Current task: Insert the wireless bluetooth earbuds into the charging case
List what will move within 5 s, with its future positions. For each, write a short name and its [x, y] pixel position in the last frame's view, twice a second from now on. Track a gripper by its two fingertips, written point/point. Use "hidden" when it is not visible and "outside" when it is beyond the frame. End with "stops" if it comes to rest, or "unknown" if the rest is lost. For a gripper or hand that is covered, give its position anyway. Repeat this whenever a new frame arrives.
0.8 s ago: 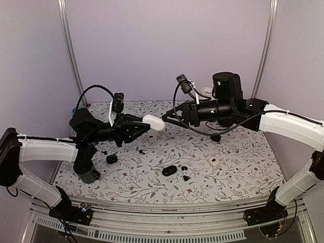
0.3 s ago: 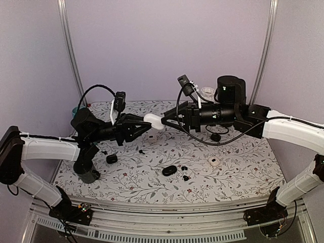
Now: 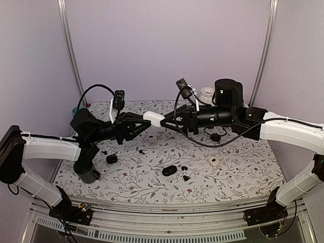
white oval charging case: [154, 119] [156, 117] [157, 116] [167, 116] [181, 126] [196, 138] [199, 139] stops
robot's left gripper: [151, 120]/[150, 123] [153, 118]/[152, 120] [155, 116]/[153, 121] [154, 112]/[155, 122] [145, 111]/[154, 117] [136, 111]/[149, 112] [129, 113]/[143, 111] [124, 111]/[139, 110] [124, 111]/[138, 111] [124, 112]/[138, 113] [125, 112]/[139, 114]
robot's right gripper: [161, 123]/[163, 119] [160, 121]/[162, 118] [161, 120]/[162, 118] [169, 120]/[171, 118] [193, 126]/[196, 126] [197, 139]/[200, 140] [199, 137]/[202, 139] [200, 137]/[203, 139] [198, 136]/[205, 140] [202, 127]/[212, 134] [212, 117]/[225, 124]

